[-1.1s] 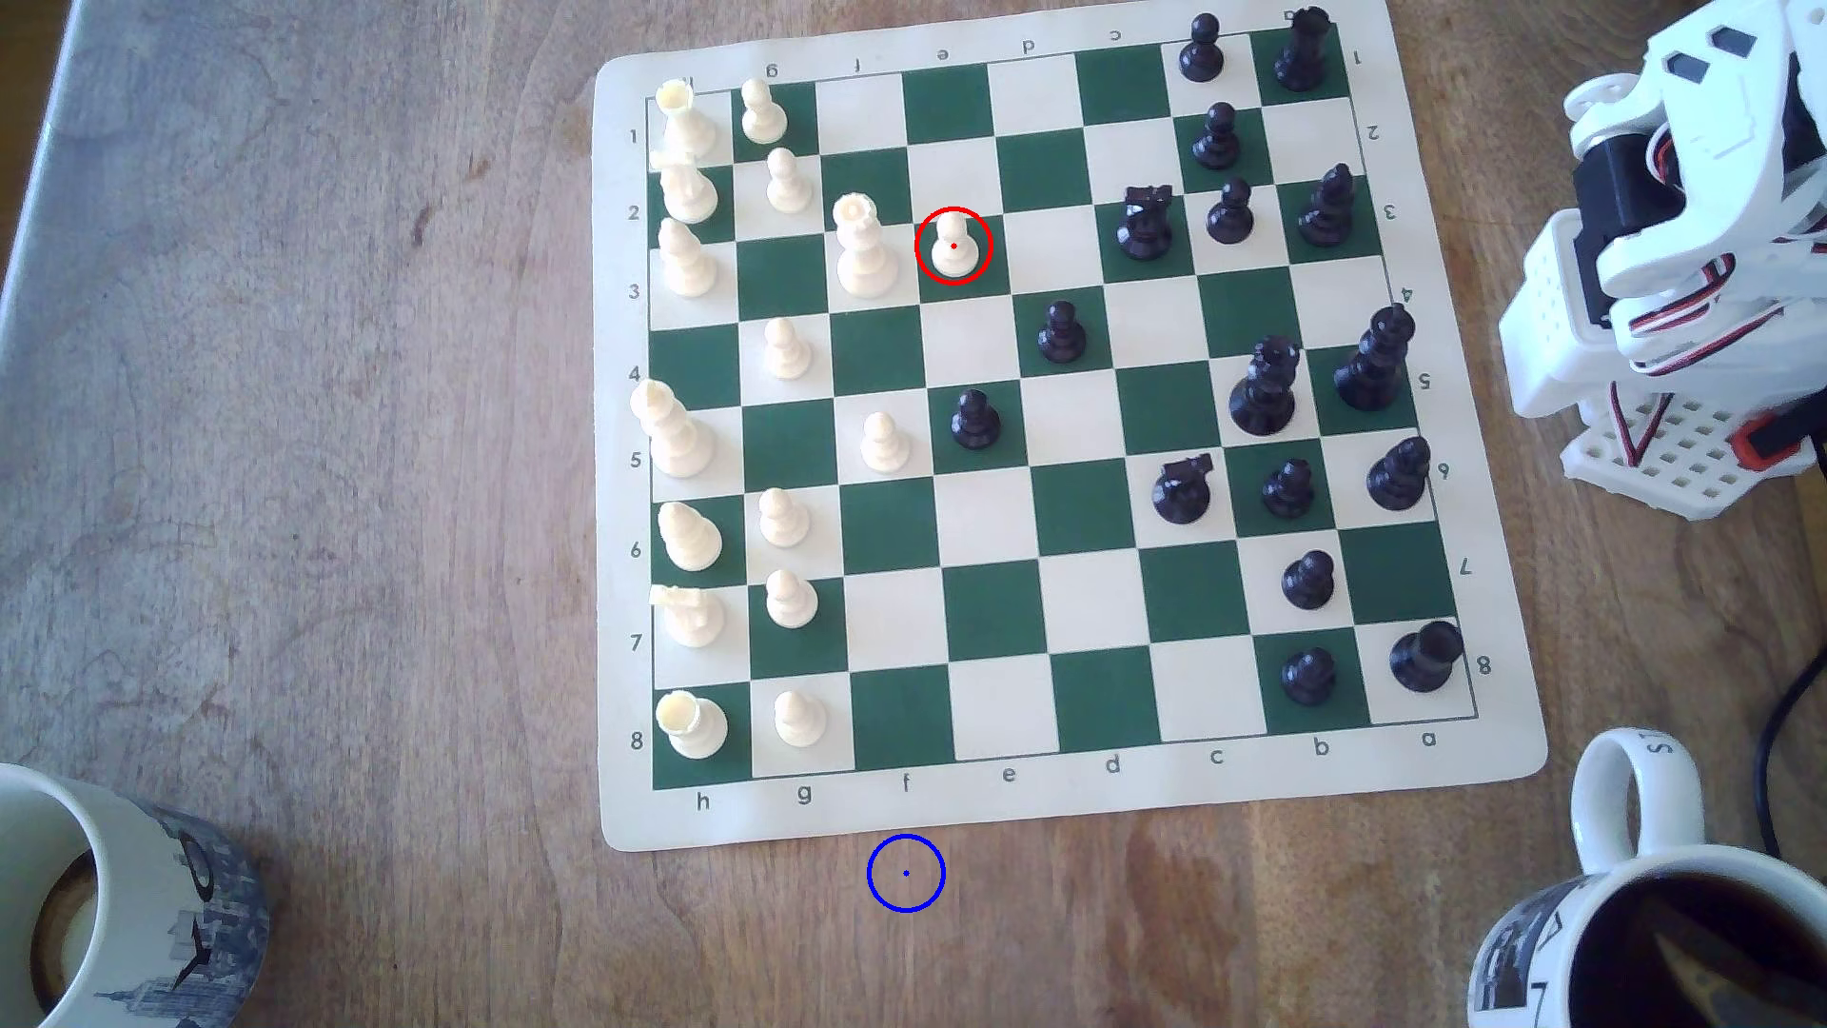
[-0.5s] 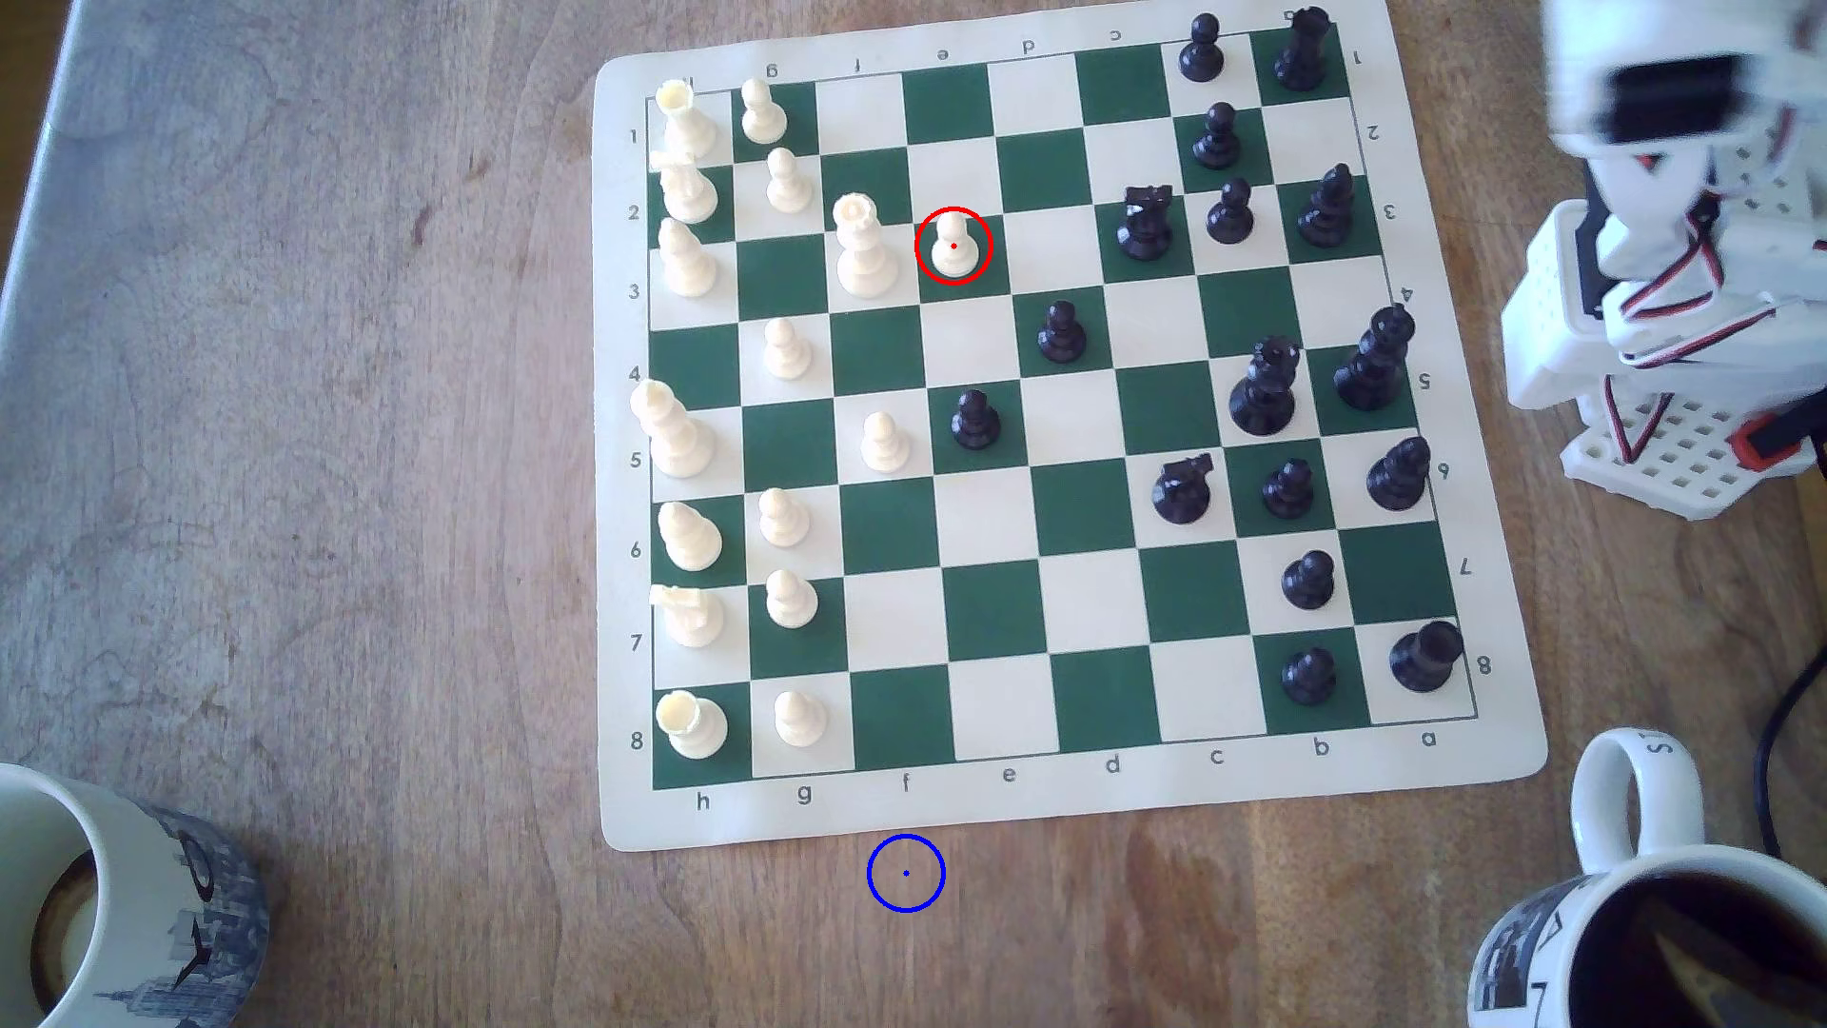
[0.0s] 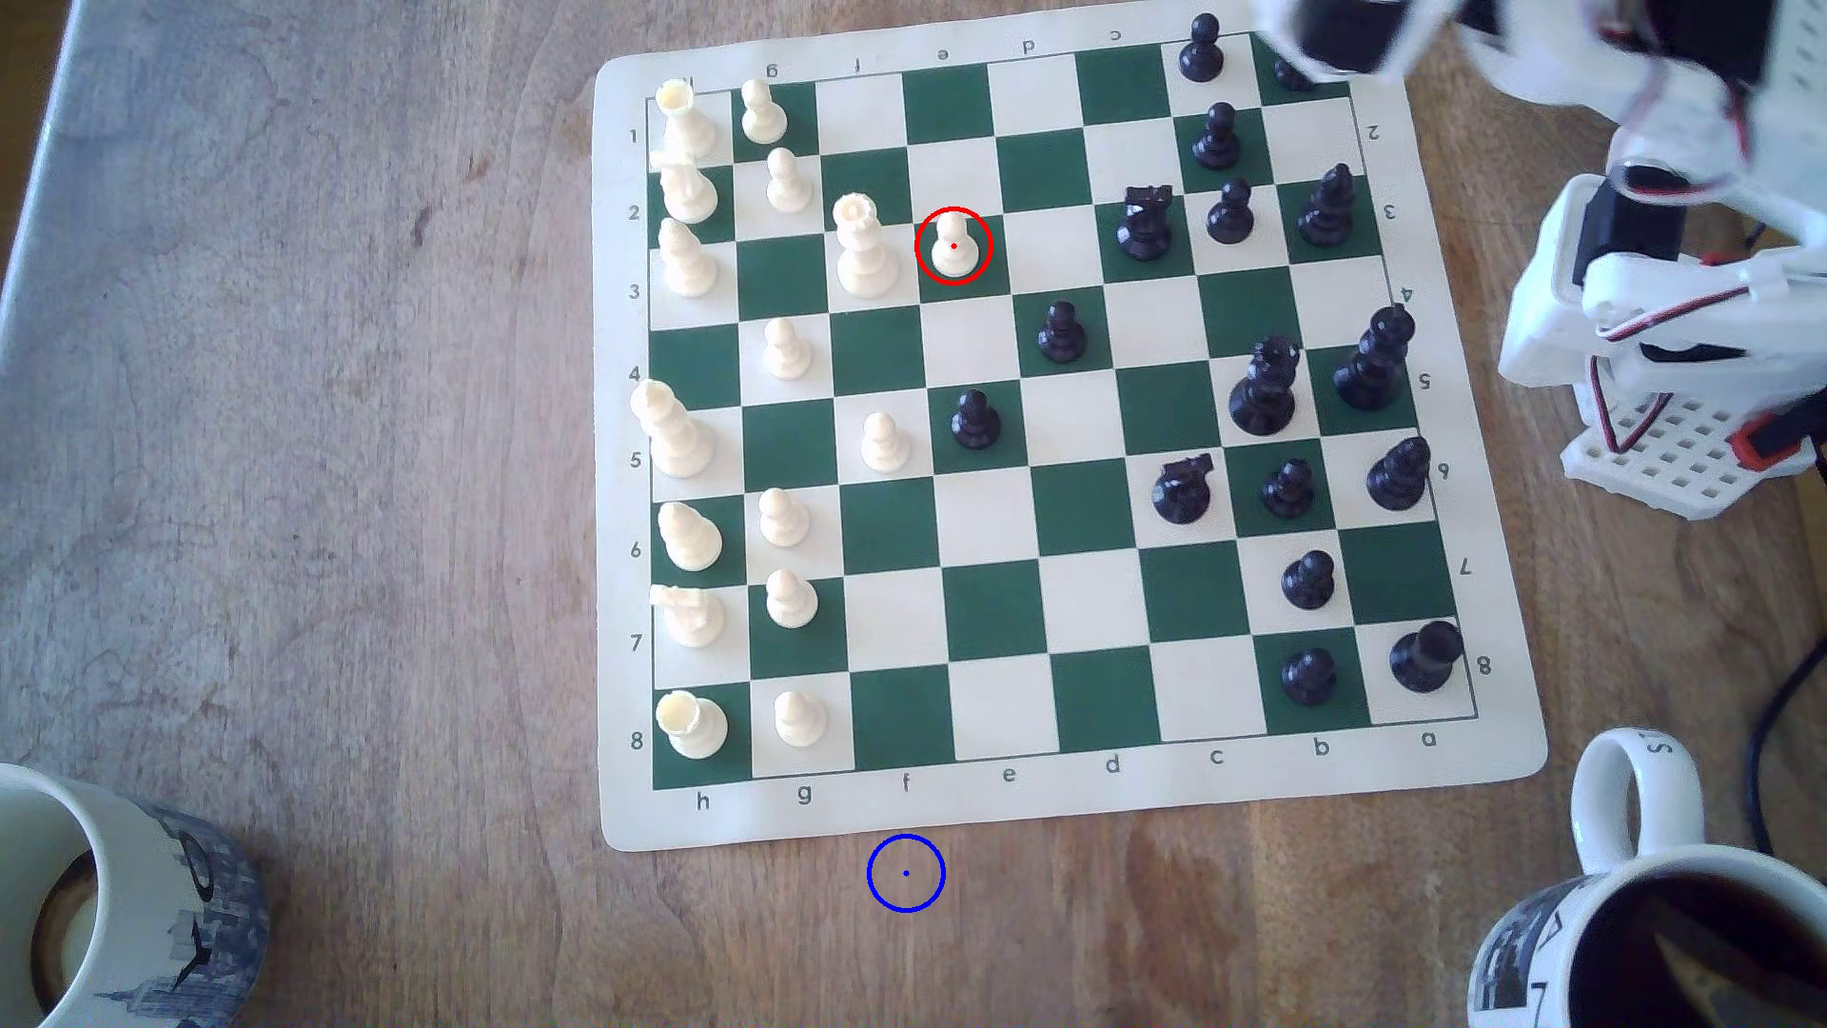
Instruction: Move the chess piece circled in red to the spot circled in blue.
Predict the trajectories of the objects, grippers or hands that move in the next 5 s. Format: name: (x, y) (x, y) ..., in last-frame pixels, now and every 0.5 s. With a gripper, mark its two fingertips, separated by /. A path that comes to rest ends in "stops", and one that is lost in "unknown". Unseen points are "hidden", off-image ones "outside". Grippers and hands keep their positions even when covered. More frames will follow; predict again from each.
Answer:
white pawn: (954, 246) (954, 246) (954, 246) (954, 246) (954, 246) (954, 246) (954, 246) (963, 234) (966, 270) (942, 495) (919, 719)
gripper: outside (1023, 94)/(1023, 94) (959, 178)/(987, 193) (940, 202)/(973, 218) (938, 237)/(971, 251) (918, 239)/(950, 253) (913, 234)/(936, 244) (924, 233)/(938, 240) (958, 262)/(974, 267) (948, 642)/(963, 638) (900, 846)/(914, 838)

